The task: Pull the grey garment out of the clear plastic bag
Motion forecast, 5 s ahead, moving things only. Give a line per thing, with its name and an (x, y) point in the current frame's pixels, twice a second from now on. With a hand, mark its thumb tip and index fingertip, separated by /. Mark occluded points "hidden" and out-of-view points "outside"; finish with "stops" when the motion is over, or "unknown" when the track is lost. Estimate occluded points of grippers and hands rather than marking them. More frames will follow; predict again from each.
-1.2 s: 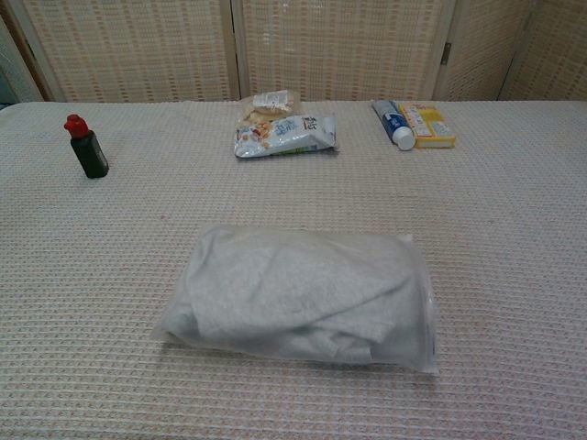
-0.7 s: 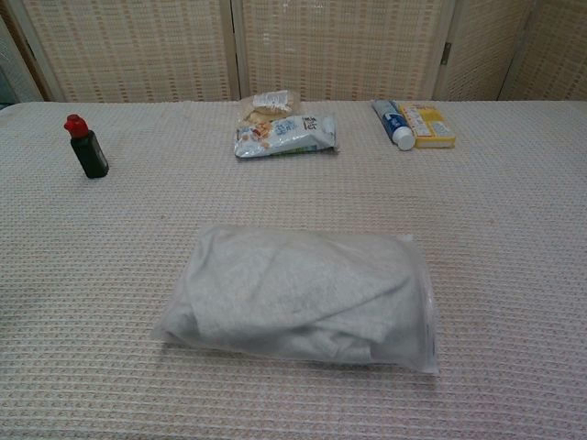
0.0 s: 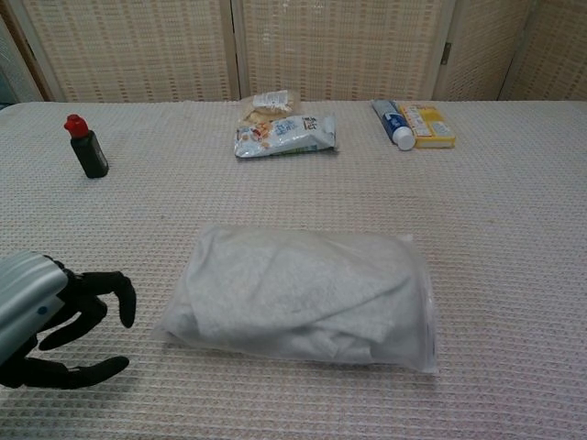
clear plastic bag: (304, 295) (304, 295) (305, 295) (309, 294) (306, 295) (303, 295) (300, 294) (300, 292) (296, 293) (277, 286) (205, 260)
grey garment: (301, 294) (301, 294) (302, 294) (306, 293) (303, 294) (301, 294) (298, 293) (297, 291) (302, 293) (326, 295) (417, 278)
left robot hand: (127, 361)/(127, 326) (159, 347)/(163, 315) (177, 335)/(179, 314) (183, 331)/(181, 326) (178, 334)/(175, 329) (173, 332)/(171, 326) (171, 325)/(168, 319) (169, 318)/(166, 312) (161, 307)/(159, 302) (137, 284)/(135, 279) (65, 245)/(63, 240)
right robot hand: outside outside outside outside outside (473, 315)/(465, 288) (426, 316)/(417, 284) (409, 323)/(401, 293) (414, 319)/(411, 293) (454, 298)/(455, 275) outside

